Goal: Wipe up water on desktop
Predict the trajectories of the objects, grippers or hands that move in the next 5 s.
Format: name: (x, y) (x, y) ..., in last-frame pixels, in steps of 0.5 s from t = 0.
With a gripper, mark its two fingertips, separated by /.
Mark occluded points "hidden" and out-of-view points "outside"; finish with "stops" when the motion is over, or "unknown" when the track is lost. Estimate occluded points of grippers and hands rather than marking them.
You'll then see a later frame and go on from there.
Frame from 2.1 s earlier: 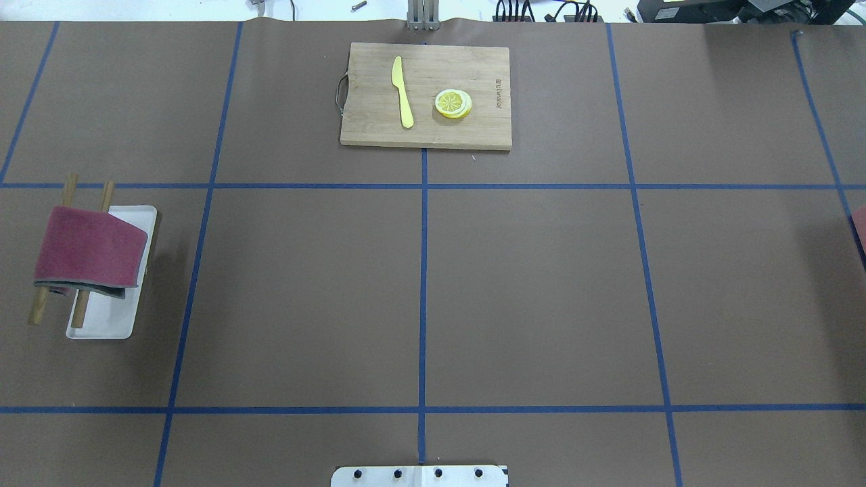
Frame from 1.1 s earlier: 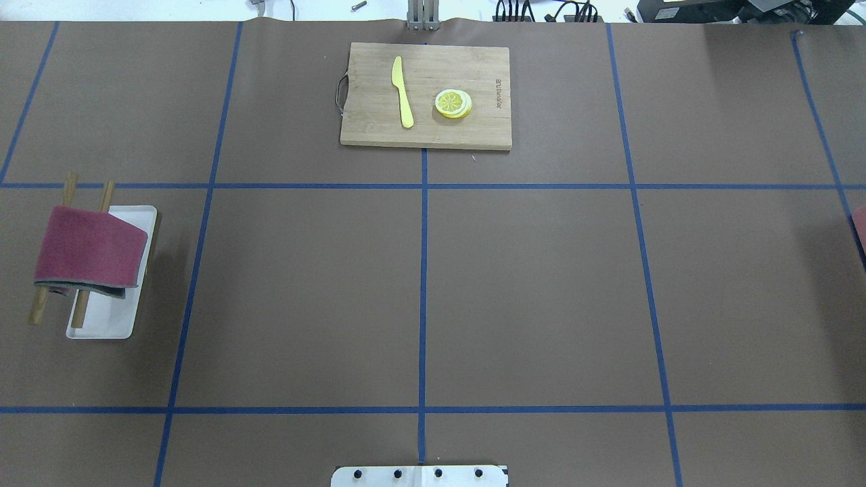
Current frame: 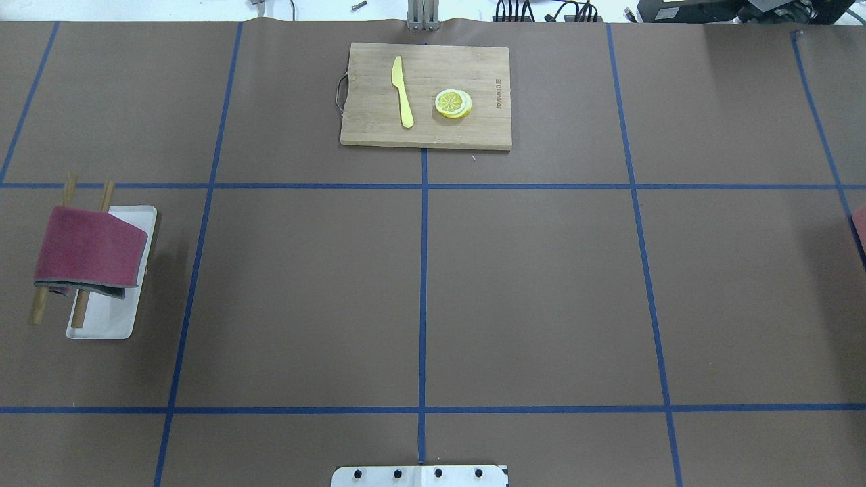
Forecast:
pink cloth with grey edge: (89, 252) (89, 252) (89, 252) (89, 252) (89, 252) (89, 252) (89, 252) (91, 251) (89, 243) (167, 221) (282, 194)
robot's left gripper: outside outside outside/(46, 193) (36, 219)/(83, 218) (32, 231)/(76, 230) (23, 233)/(72, 232) (40, 232)/(68, 231) (56, 231)/(60, 231) (61, 224)/(63, 224) (109, 179)/(111, 179) (250, 151)/(252, 151)

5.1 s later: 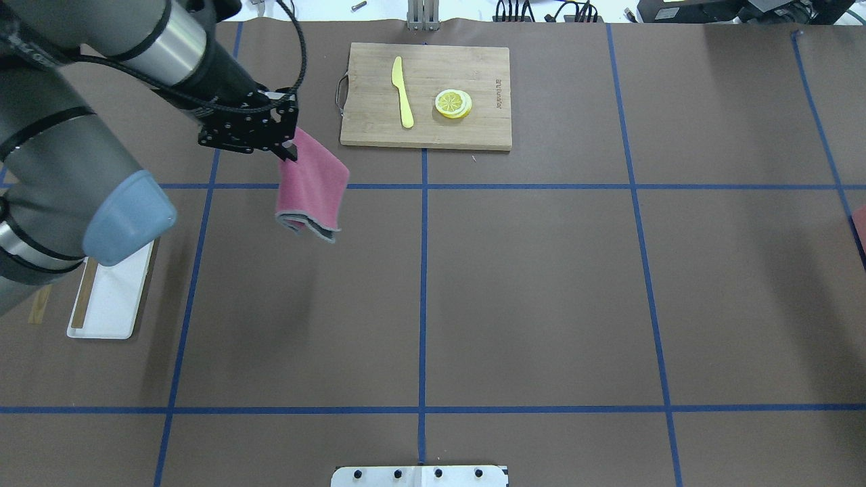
pink cloth with grey edge: (311, 187) (396, 179) (475, 172) (483, 169) (489, 163) (485, 160) (484, 160) (485, 162) (485, 164) stops
robot's left gripper: (290, 154)/(292, 154) (430, 151)/(432, 151) (472, 137)/(474, 136) (479, 131)/(481, 130) (481, 124)/(482, 123) (477, 123)/(478, 122) (475, 125)/(476, 124) (477, 127)/(478, 126) (477, 128)/(479, 127) (467, 136)/(468, 134) (470, 138)/(472, 136)
robot's right gripper: outside (862, 179)/outside (748, 159)/(772, 129) (633, 168)/(665, 137) (542, 193)/(580, 163) (495, 219)/(536, 185) (478, 214)/(520, 179) (483, 203)/(527, 168) (473, 212)/(515, 178) (475, 209)/(509, 182) (474, 209)/(507, 182)

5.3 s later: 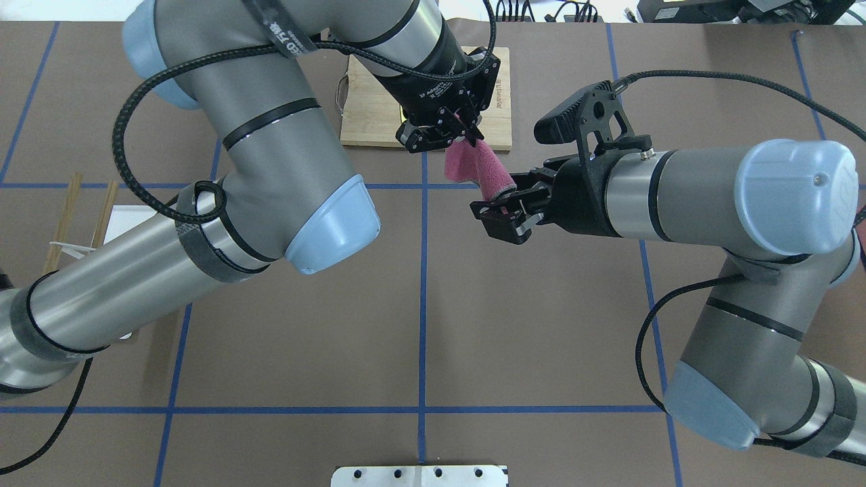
pink cloth with grey edge: (480, 170) (479, 170) (477, 170) (503, 175) (563, 202) (606, 244) (571, 276) (515, 315) (599, 288) (645, 288) (582, 287)
robot's left gripper: (472, 138)/(474, 136) (474, 138)/(475, 136) (468, 141)/(478, 132) (420, 139)/(466, 93) (327, 114)/(381, 65) (264, 95)/(318, 52) (253, 87)/(307, 44) (242, 79)/(296, 35) stops
robot's right gripper: (473, 208)/(505, 182) (479, 198)/(491, 189) (485, 193)/(487, 192) (502, 195)/(504, 194) (562, 214)/(565, 213) (607, 254)/(609, 254) (545, 298)/(547, 297) (498, 322)/(501, 322) (607, 294)/(610, 293) (677, 291)/(679, 290) (569, 290)/(572, 289)

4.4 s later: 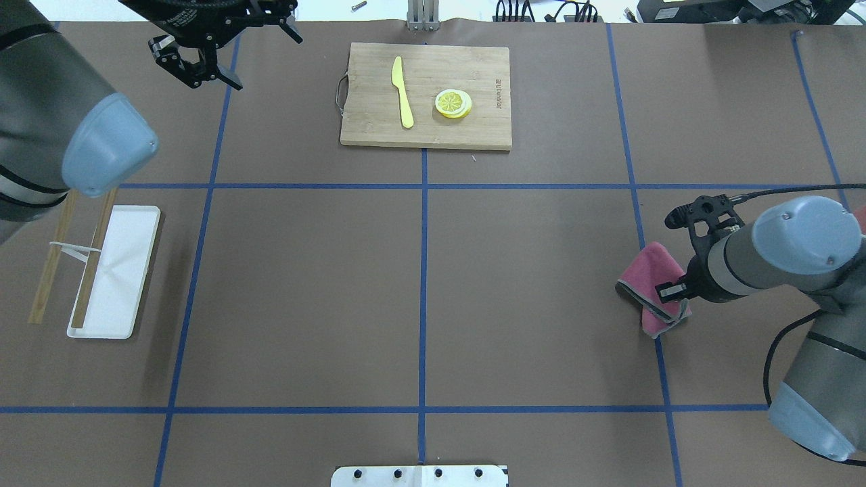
pink cloth with grey edge: (654, 288) (590, 287) (531, 296) (521, 281) (633, 269) (763, 268) (820, 262) hidden hidden hidden hidden
robot's left gripper: (241, 81)/(295, 39) (240, 80)/(294, 38) (231, 79)/(286, 35) (171, 82)/(227, 46) (60, 77)/(121, 65) outside/(22, 85) outside outside outside outside outside
robot's right gripper: (678, 292)/(681, 292) (585, 288)/(588, 288) (495, 300)/(498, 299) (512, 281)/(514, 281) (640, 273)/(642, 273) (791, 270)/(794, 270) outside outside outside outside outside

